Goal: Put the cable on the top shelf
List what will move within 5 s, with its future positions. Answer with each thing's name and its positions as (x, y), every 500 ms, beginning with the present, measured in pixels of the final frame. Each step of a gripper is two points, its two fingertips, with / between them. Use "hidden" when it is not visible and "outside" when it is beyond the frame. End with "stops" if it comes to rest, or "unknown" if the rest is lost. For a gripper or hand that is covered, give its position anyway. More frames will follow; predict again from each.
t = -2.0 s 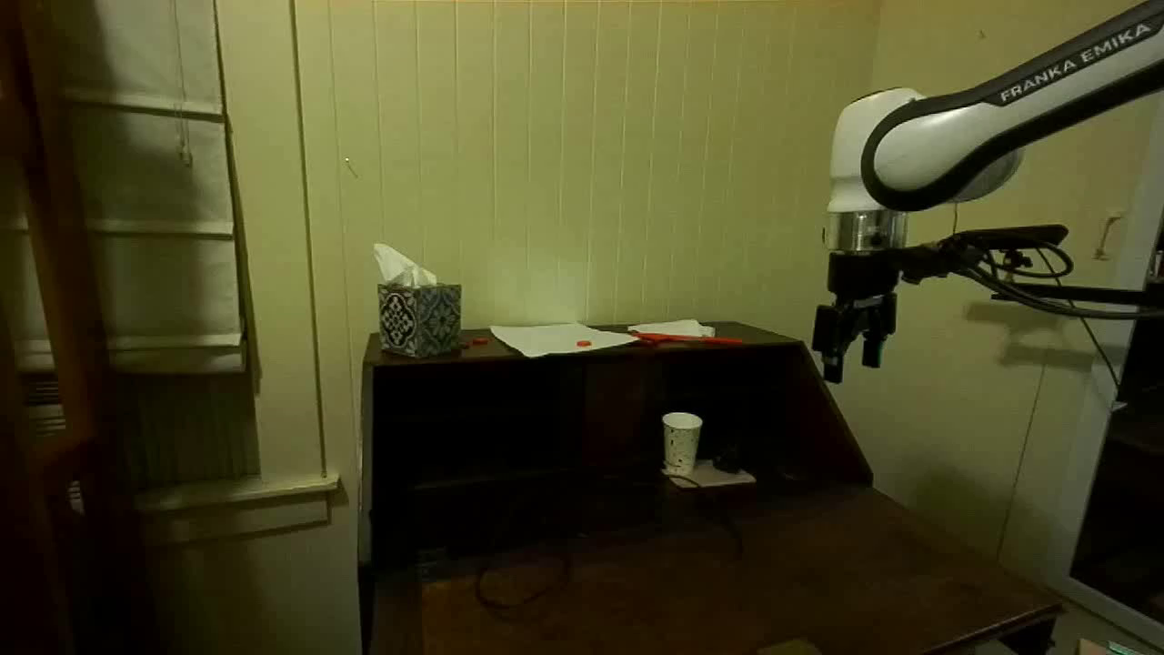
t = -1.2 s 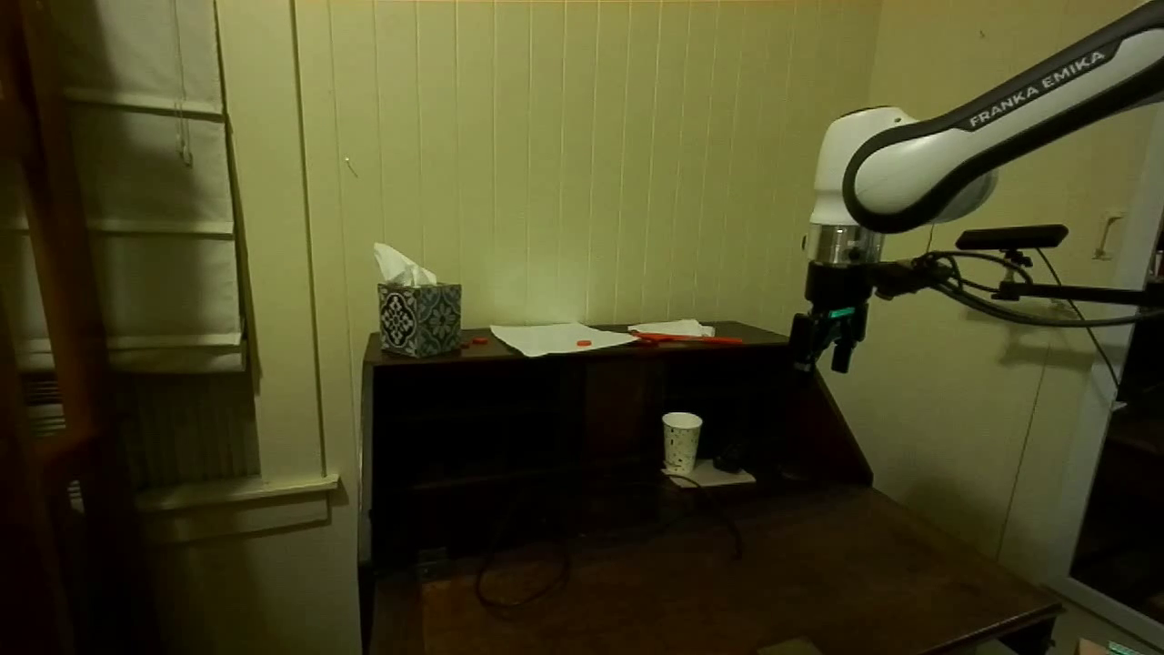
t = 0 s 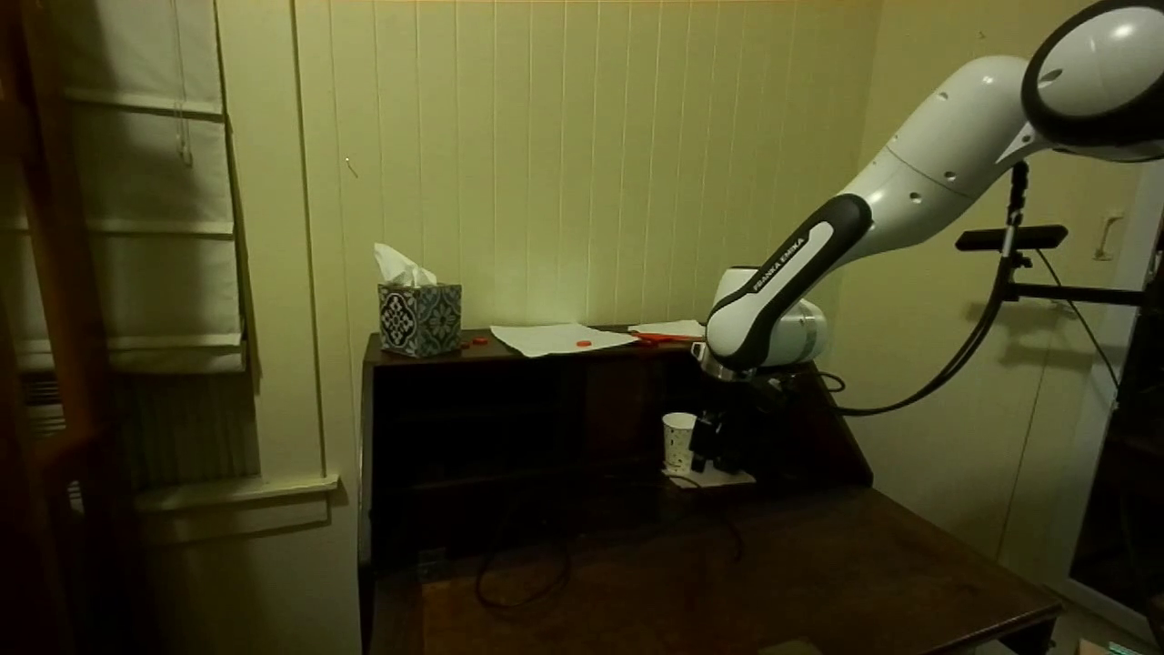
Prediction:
black cable: (602, 531) (602, 531) (602, 531) (602, 517) (602, 503) (601, 486) (595, 443) (600, 418) (607, 375) (613, 341) (613, 306)
gripper: (716, 450)/(699, 468) (702, 465)/(687, 482) (695, 481)/(688, 489) (687, 481)/(685, 483) (689, 444)/(688, 445) (682, 359)/(681, 359) (653, 268)/(652, 269) (652, 263)/(651, 263) (648, 194)/(646, 194) (647, 127)/(645, 127) (634, 43)/(632, 42)

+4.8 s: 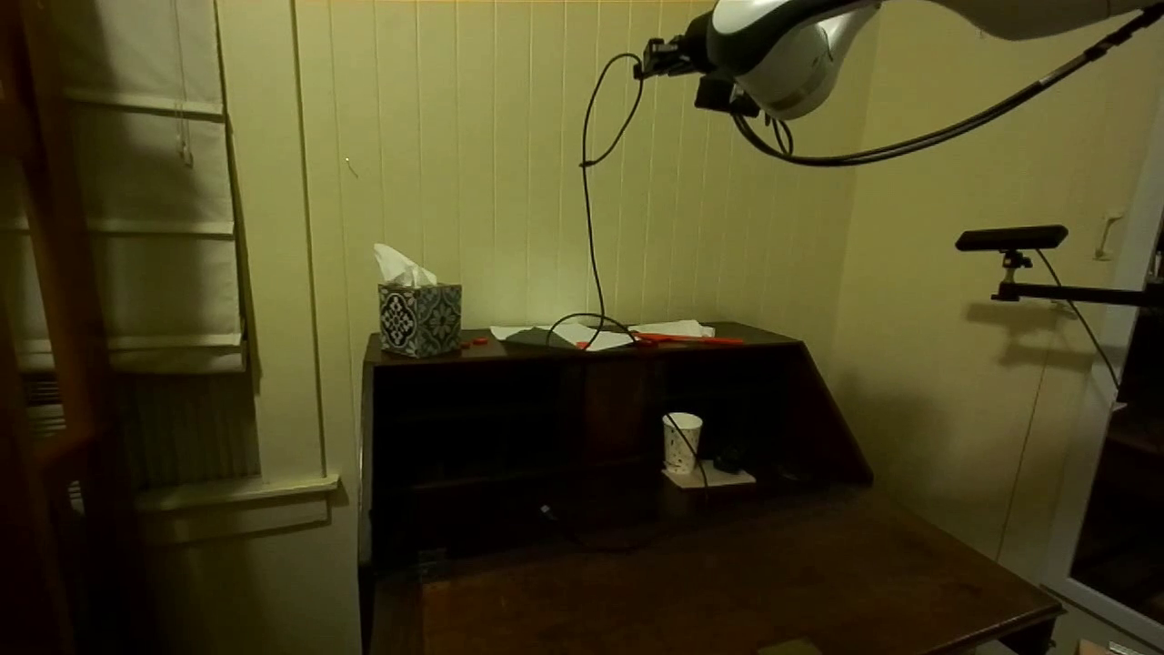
black cable: (618, 320) (605, 284) (600, 281) (599, 285) (591, 310) (578, 337) (573, 350) (568, 359) (564, 365) (569, 374) (574, 383)
large white paper sheet: (562, 338) (562, 338) (562, 338) (562, 338) (558, 338) (551, 339) (540, 341) (531, 343) stops
small red piece: (584, 344) (582, 344) (582, 344) (582, 344) (579, 344) (572, 345) (559, 347) (548, 348) (543, 348) stops
gripper: (638, 72)/(636, 72) (638, 11)/(636, 11) (630, 21)/(627, 21) (634, 29)/(631, 29) (609, 87)/(607, 87) (599, 153)/(597, 154) (597, 190)/(595, 191) (593, 213)/(591, 214) (580, 233)/(578, 234) (584, 233)/(574, 241) (572, 176)/(550, 194)

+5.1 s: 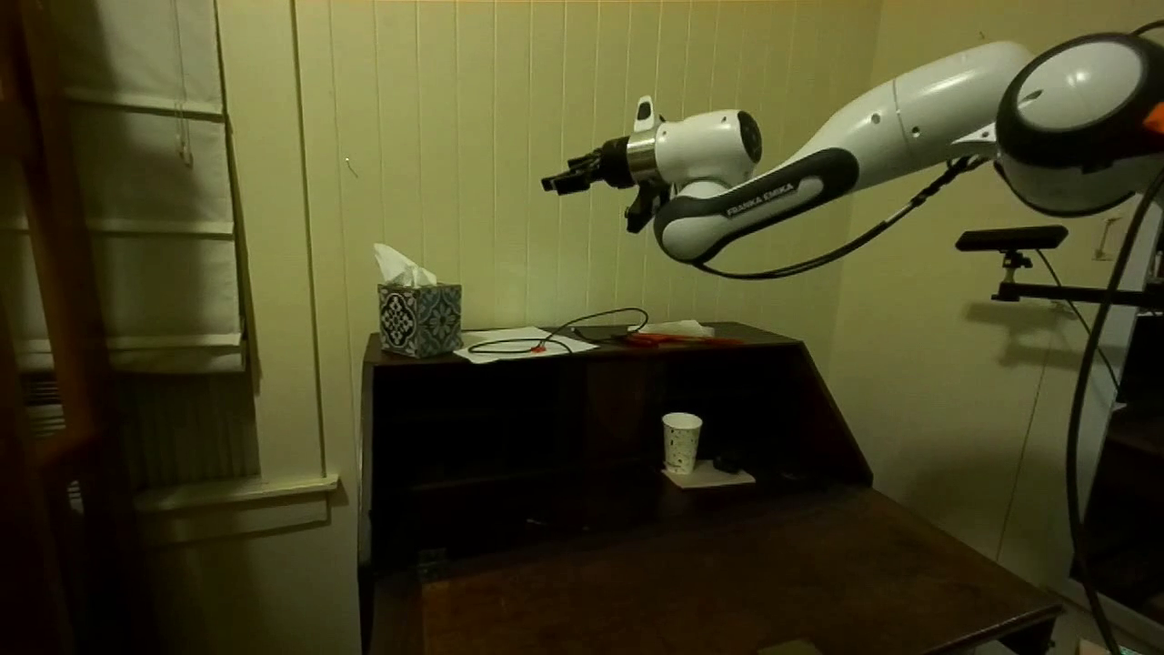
gripper: (567, 166)/(543, 184) (553, 189)/(530, 207) (631, 206)/(620, 218) (686, 199)/(681, 199) (680, 204)/(674, 206) (659, 305)/(662, 313) (630, 363)/(640, 380) (603, 407)/(617, 432) (605, 415)/(620, 440) (605, 488)/(624, 519) (582, 508)/(604, 542)

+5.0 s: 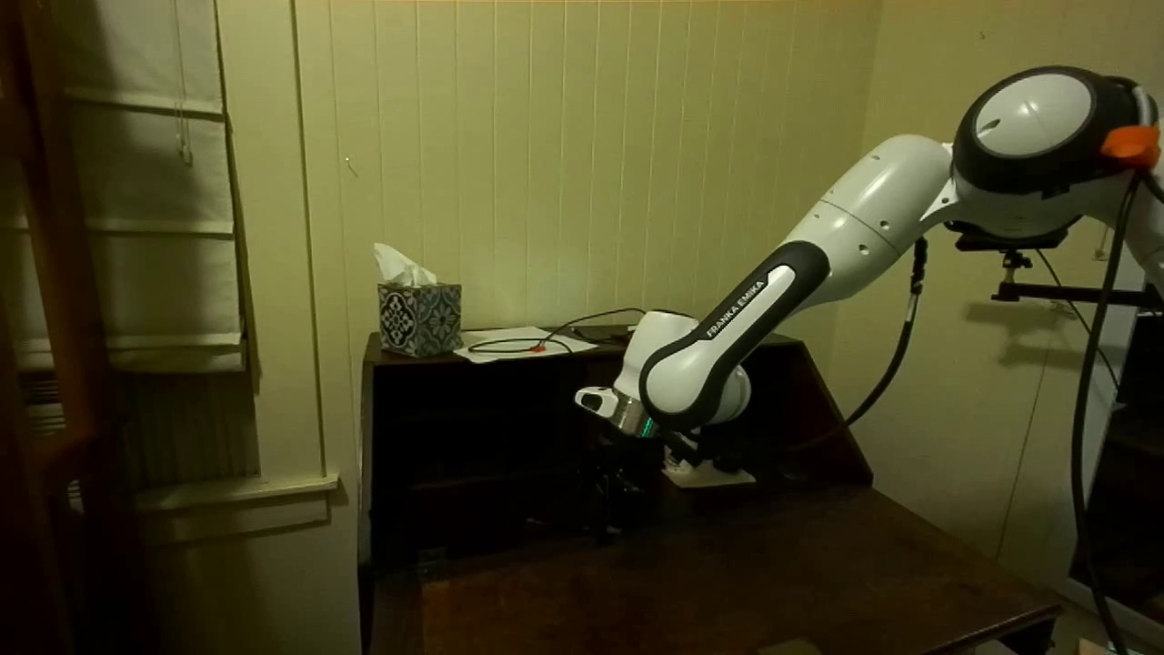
black cable: (575, 384) (575, 384) (575, 384) (575, 384) (558, 375) (550, 332) (552, 321) (561, 300) (564, 300) (567, 304) (571, 307)
gripper: (582, 508)/(604, 542) (585, 505)/(600, 532) (587, 521)/(598, 540) (588, 530)/(589, 532) (534, 450)/(534, 451) (514, 287)/(513, 288) (518, 267)/(517, 268) (549, 191)/(548, 192) (555, 194)/(553, 195) (550, 214)/(549, 215) (549, 253)/(548, 255)

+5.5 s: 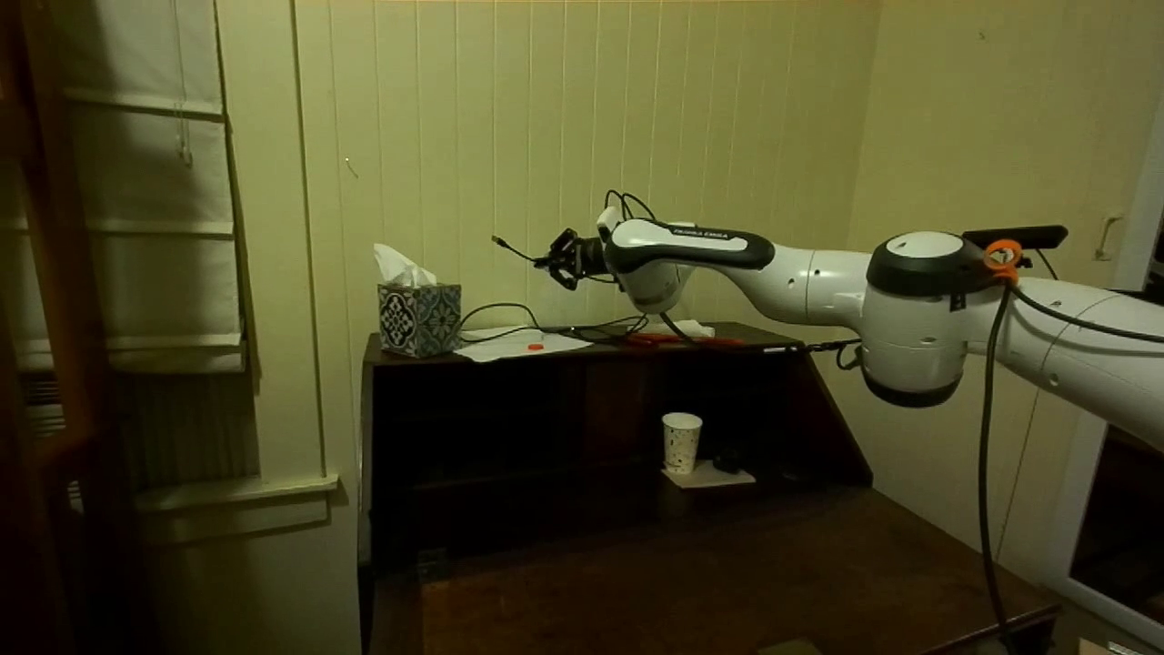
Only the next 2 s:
gripper: (537, 265)/(537, 267) (544, 277)/(545, 291) (561, 236)/(560, 268) (570, 185)/(569, 214) (625, 162)/(630, 180)

